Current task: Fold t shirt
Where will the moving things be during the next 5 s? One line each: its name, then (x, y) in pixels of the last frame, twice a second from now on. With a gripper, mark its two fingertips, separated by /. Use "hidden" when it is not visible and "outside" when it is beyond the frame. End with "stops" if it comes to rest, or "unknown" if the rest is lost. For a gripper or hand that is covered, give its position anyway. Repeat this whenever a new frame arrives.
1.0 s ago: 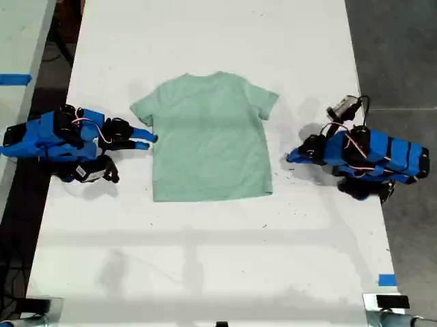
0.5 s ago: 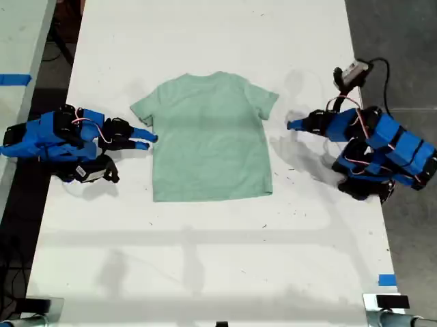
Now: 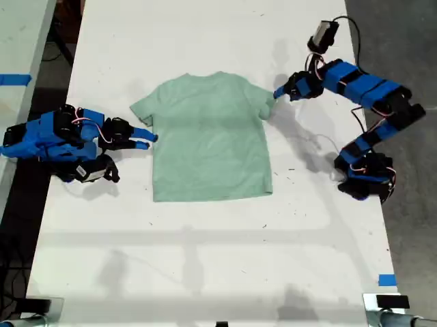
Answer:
robot's left gripper: (152, 147)/(156, 143) (152, 147)/(156, 143) (152, 147)/(156, 143) (152, 147)/(156, 143) (152, 147)/(156, 143) (152, 147)/(156, 143) (152, 147)/(156, 143) (152, 147)/(156, 143) (153, 154)/(157, 150) (156, 136)/(156, 136) (155, 137)/(155, 137)
robot's right gripper: (293, 94)/(283, 91) (282, 93)/(279, 92) (241, 88)/(239, 88) (218, 104)/(209, 106) (275, 100)/(273, 100) (291, 143)/(290, 142) stops

